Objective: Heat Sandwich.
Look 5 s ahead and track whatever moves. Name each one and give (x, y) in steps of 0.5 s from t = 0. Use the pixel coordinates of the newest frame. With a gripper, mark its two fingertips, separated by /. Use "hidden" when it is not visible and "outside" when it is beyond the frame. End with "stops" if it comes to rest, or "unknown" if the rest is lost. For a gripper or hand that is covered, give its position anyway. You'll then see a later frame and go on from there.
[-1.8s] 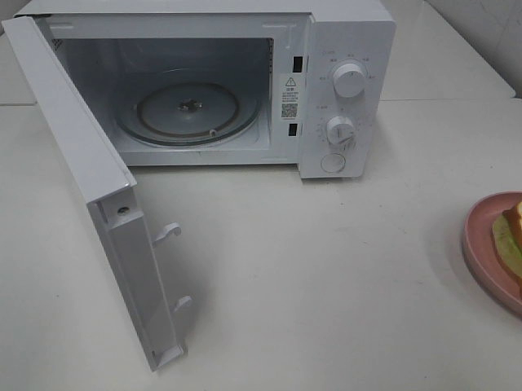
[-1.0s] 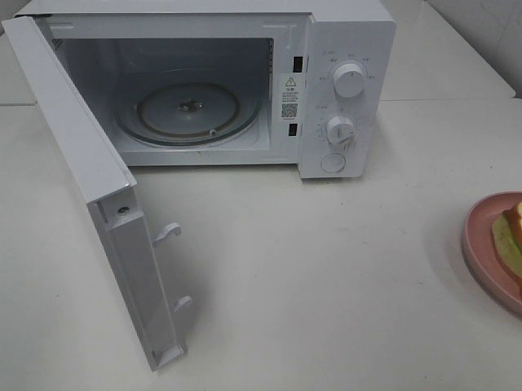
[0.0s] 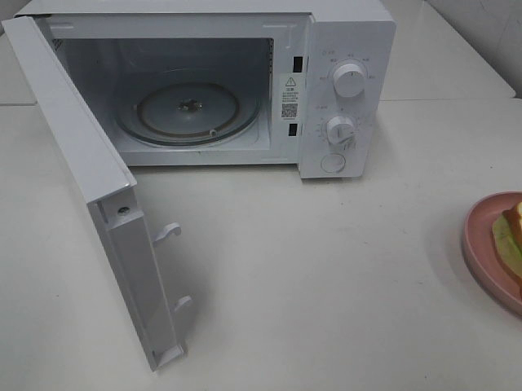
white microwave door: (91, 178) (91, 178) (91, 178) (91, 178) (91, 178) (91, 178) (105, 169) (161, 133) (169, 118) (170, 109) (170, 102)
black robot gripper: outside outside outside outside outside outside (34, 168)/(31, 123) (115, 156)/(112, 112) (190, 143)/(177, 98) (246, 130)/(225, 87) (290, 119)/(264, 80)

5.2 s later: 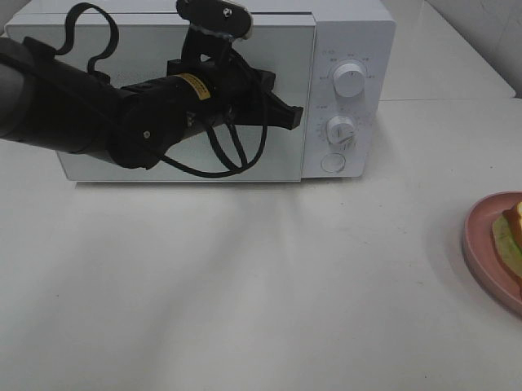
black robot gripper: (301, 117)/(274, 81) (306, 116)/(278, 83) (306, 115)/(279, 87) (304, 107)/(272, 85) (269, 164)/(221, 137) (224, 238)/(158, 201) (162, 271)/(86, 234) (73, 245)/(0, 220) outside outside outside

